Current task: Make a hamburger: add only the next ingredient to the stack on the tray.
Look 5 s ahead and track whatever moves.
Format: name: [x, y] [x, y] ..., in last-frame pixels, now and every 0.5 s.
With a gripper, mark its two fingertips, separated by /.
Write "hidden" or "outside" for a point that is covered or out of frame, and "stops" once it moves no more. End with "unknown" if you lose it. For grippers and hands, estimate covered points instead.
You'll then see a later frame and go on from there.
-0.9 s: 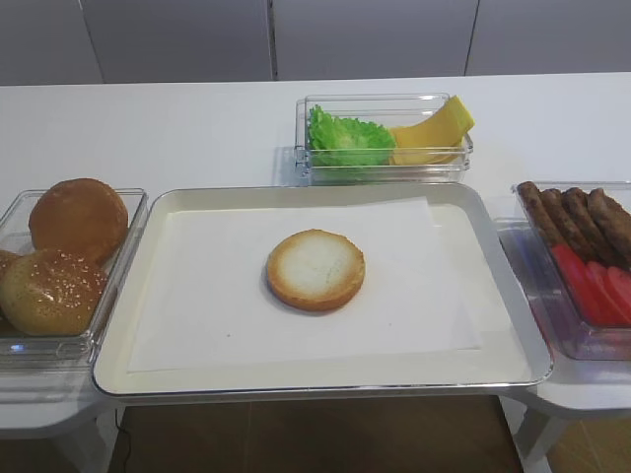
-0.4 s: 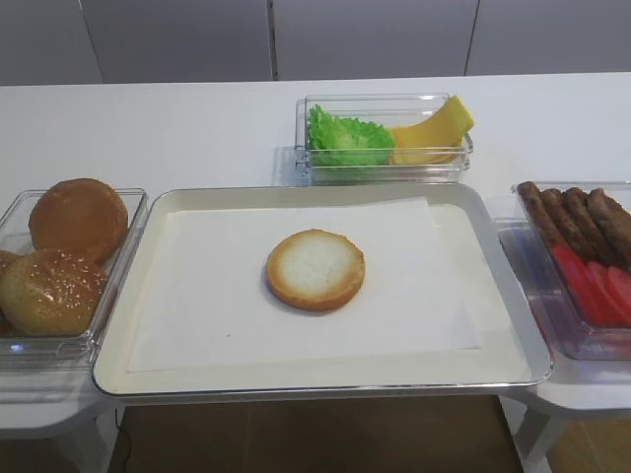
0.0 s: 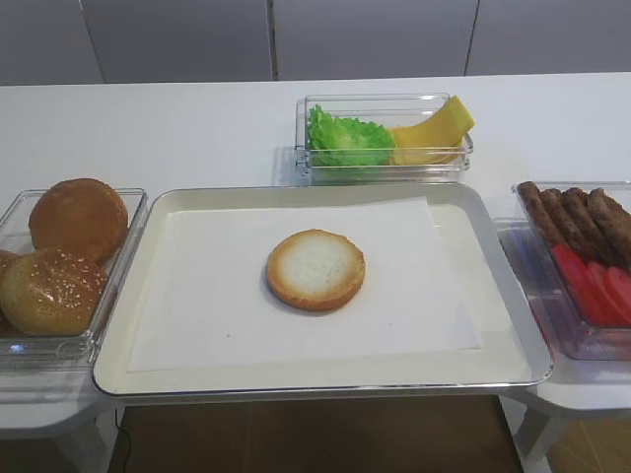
red tomato slice: [580, 284] [580, 284] [580, 284] [580, 284] [580, 284] [580, 284] [580, 284] [582, 285] [582, 286] [578, 273] [589, 199]
robot's right gripper: outside outside outside outside [580, 209]/outside [540, 267]/[588, 258] [534, 272]/[569, 265] [546, 269]/[561, 265] [551, 268]/[560, 266] [567, 241]/[577, 239] [585, 154]/[596, 153]

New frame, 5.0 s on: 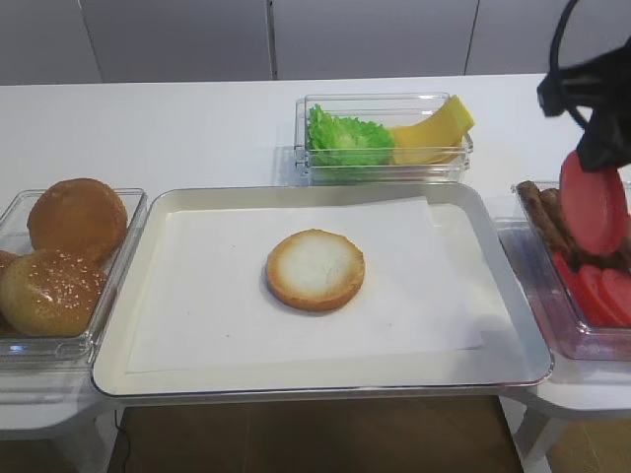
red tomato slice: [594, 203] [534, 152] [408, 190] [351, 211] [349, 219] [342, 231] [327, 244] [313, 257] stops
robot's right gripper: [586, 165]/[597, 164] [525, 108]/[535, 108] [364, 149]/[372, 147] [335, 183]/[342, 181] [329, 192]/[336, 190] [324, 198]/[344, 192] [308, 206]/[353, 195] [298, 211]/[356, 197] [392, 196]/[446, 180] [564, 187]/outside outside

